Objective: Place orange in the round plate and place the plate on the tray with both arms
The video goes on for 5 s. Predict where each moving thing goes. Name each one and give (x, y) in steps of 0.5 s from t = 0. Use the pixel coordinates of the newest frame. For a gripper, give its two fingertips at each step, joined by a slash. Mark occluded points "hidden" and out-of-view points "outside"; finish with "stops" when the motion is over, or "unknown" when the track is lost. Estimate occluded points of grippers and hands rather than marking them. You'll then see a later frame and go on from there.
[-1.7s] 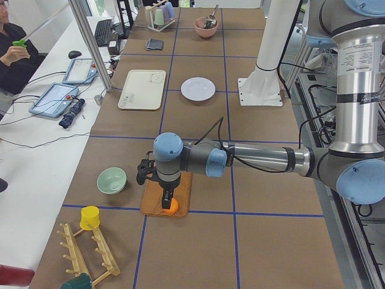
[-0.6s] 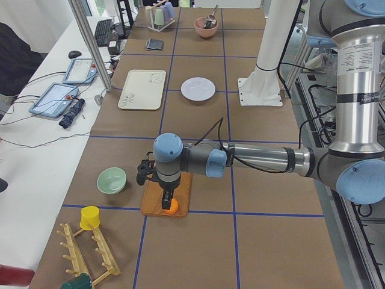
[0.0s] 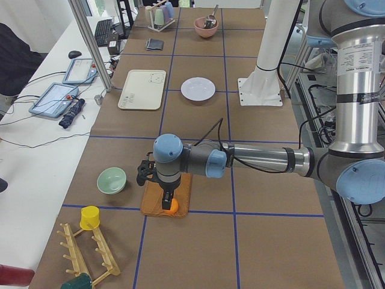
orange: (171, 206) (171, 206) (171, 206) (171, 206) (171, 205) (171, 204) (171, 203) (172, 179) (174, 125) (178, 94) (186, 91)
robot's left gripper: (168, 206)/(173, 185) (167, 206)/(171, 185) (163, 211)/(167, 191) (167, 210)/(170, 191) (167, 214)/(169, 195) (166, 214)/(168, 196) (169, 215)/(171, 199) (166, 191)/(168, 177) (163, 125)/(162, 115) (186, 90)/(182, 82) (193, 91)/(190, 84)

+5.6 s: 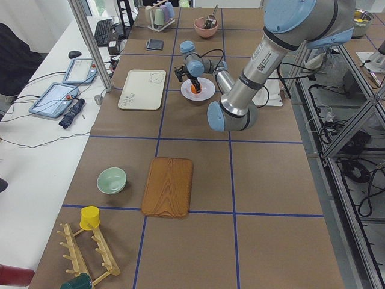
robot's left gripper: (198, 93)/(194, 86) (198, 92)/(193, 83) (184, 90)/(181, 79) (165, 105)/(162, 93) (152, 114)/(150, 101) (146, 123)/(146, 110) (142, 126)/(143, 113) stops
robot's right gripper: (191, 4)/(192, 1) (189, 4)/outside (181, 11)/(182, 9) (175, 35)/(177, 32) (179, 53)/(183, 53) (186, 64)/(189, 67) (191, 70)/(195, 73) (193, 73)/(196, 75) (193, 76)/(196, 79) (195, 78)/(198, 81) (197, 80)/(200, 82)

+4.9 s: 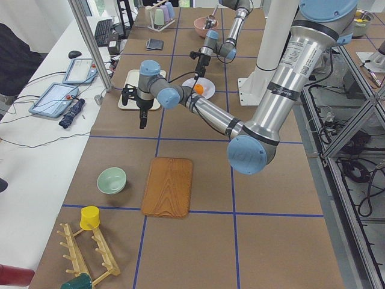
orange: (198, 90) (197, 91) (197, 91) hidden hidden hidden (139, 85) hidden hidden hidden hidden
round white plate: (198, 89) (198, 89) (197, 90) (195, 89) (185, 87) (168, 86) (151, 84) (146, 85) stops
robot's left gripper: (142, 128)/(142, 115) (142, 128)/(142, 115) (142, 129)/(143, 116) (142, 129)/(143, 116) (142, 129)/(143, 116) (142, 129)/(143, 116) (142, 130)/(143, 117) (142, 130)/(143, 116) (142, 130)/(143, 117) (143, 130)/(143, 116) (147, 143)/(149, 128)
robot's right gripper: (196, 80)/(200, 82) (197, 81)/(201, 83) (197, 82)/(200, 84) (197, 82)/(198, 83) (190, 79)/(191, 79) (168, 74)/(168, 75) (151, 76)/(152, 76) (151, 78)/(152, 78) (152, 76)/(155, 76) (157, 54)/(162, 50) (175, 25)/(175, 18)

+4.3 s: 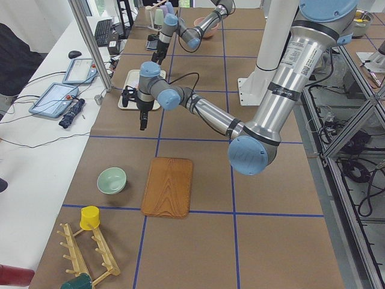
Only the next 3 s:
robot's left gripper: (142, 130)/(143, 117) (145, 133)/(145, 120) (153, 167)/(157, 150) (170, 206)/(175, 186) (177, 218)/(179, 196) stops
robot's right gripper: (154, 67)/(160, 64) (166, 36)/(168, 31) (187, 14)/(185, 7) (193, 7)/(192, 1) (191, 3)/outside stops

